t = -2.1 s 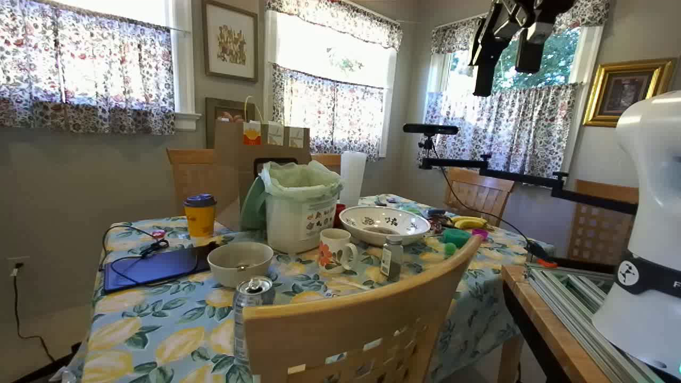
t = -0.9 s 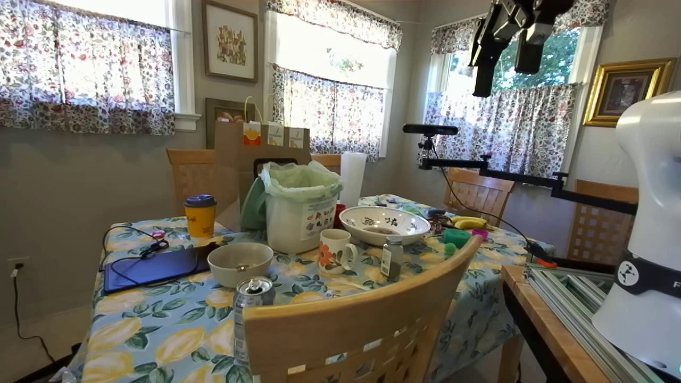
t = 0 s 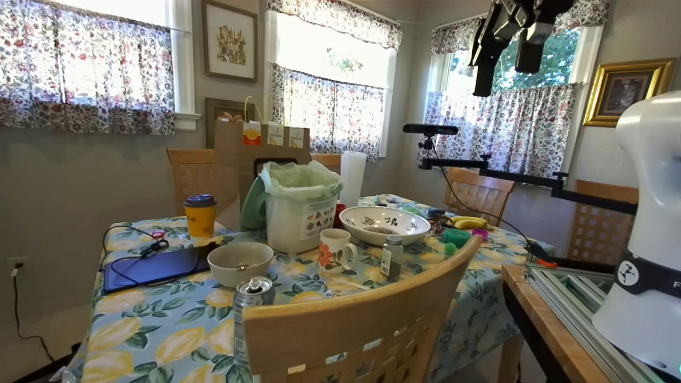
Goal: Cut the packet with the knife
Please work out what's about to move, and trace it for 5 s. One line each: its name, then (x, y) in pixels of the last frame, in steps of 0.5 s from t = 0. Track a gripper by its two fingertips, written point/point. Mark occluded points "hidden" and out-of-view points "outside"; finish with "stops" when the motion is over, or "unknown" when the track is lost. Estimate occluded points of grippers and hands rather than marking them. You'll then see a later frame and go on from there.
gripper: (482, 95)/(524, 73) (482, 95)/(524, 73) (469, 98)/(498, 83) (438, 115)/(440, 107) (422, 149)/(413, 146) (420, 172)/(408, 172) (420, 171)/(408, 171) (403, 188)/(388, 191) (397, 217)/(381, 224) (398, 239)/(382, 250) (399, 251)/(383, 264)

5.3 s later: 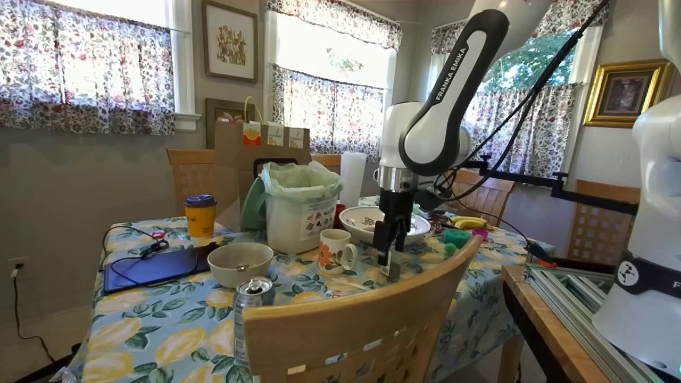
gripper: (398, 251)/(383, 264) (397, 251)/(382, 264) (391, 255)/(376, 268) (391, 268)/(376, 284) (385, 271)/(369, 287) (381, 274)/(364, 291) (382, 279)/(366, 297) (384, 276)/(368, 294) (383, 280)/(370, 295) stops

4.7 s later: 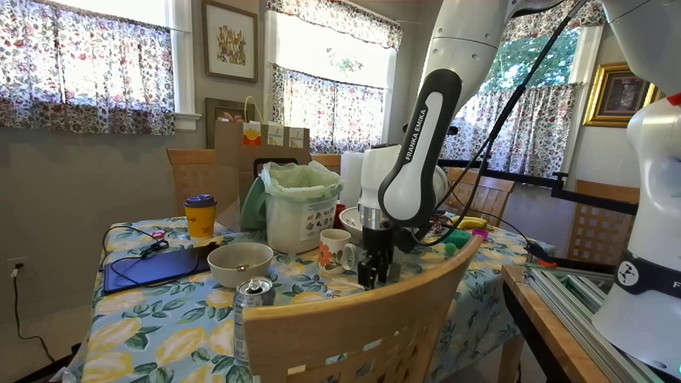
white plastic knife: (363, 287) (363, 287) (363, 287) (363, 287) (363, 287) (364, 286) (364, 286) (363, 285) (362, 284) (359, 282) (351, 276)
gripper: (382, 282)/(370, 295) (382, 281)/(369, 295) (379, 283)/(368, 296) (377, 283)/(367, 294) (377, 284)/(368, 293) (375, 286)/(369, 292) (374, 287)/(369, 292) (372, 288)/(369, 292) (371, 288)/(368, 291) (369, 287)/(367, 290) (361, 280)/(358, 282)

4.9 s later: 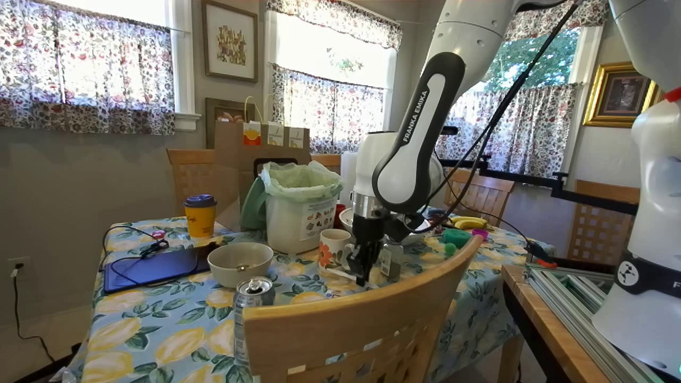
white plastic knife: (354, 278) (343, 273) (363, 262) (379, 253) (384, 250) (379, 257) (370, 272) (365, 284) (363, 292) (363, 296) (361, 298)
gripper: (364, 282)/(361, 284) (352, 276)/(350, 277) (372, 263)/(371, 262) (394, 256)/(394, 254) (398, 251)/(397, 248) (396, 253)/(396, 250) (385, 274)/(384, 271) (376, 287)/(374, 284) (377, 296)/(375, 293) (377, 304)/(376, 301) (375, 309)/(373, 307)

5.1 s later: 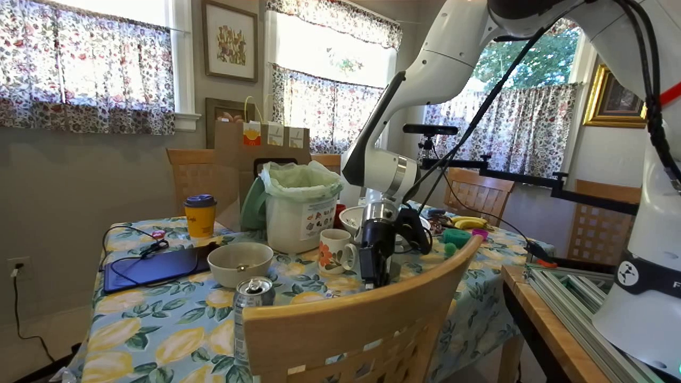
white plastic knife: (360, 298) (356, 298) (347, 299) (338, 299) (344, 301) (352, 302) (354, 302) (352, 299) (352, 300) (346, 299) (337, 296)
gripper: (374, 310)/(372, 307) (371, 309)/(368, 306) (362, 309)/(359, 306) (351, 304)/(348, 301) (356, 307)/(353, 304) (372, 319)/(369, 316) (369, 313)/(366, 309) (365, 305)/(362, 302) (368, 314)/(365, 311) (363, 312)/(360, 308) (351, 302)/(348, 298)

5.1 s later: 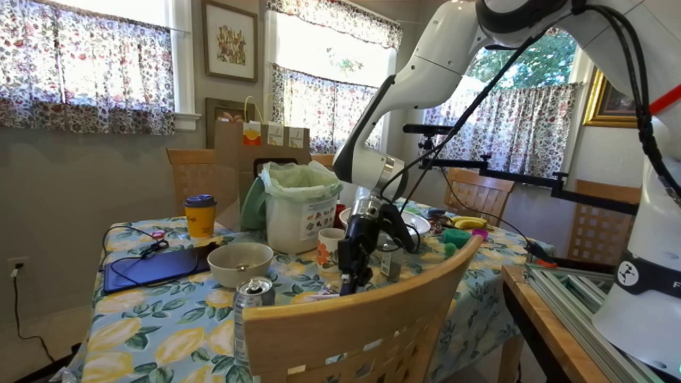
gripper: (349, 300)/(346, 297) (339, 296)/(336, 293) (339, 296)/(337, 293) (346, 303)/(343, 300) (349, 303)/(347, 300) (355, 308)/(352, 305) (362, 315)/(359, 311) (356, 309)/(353, 306) (351, 302)/(347, 299) (345, 300)/(342, 297) (342, 296)/(339, 292)

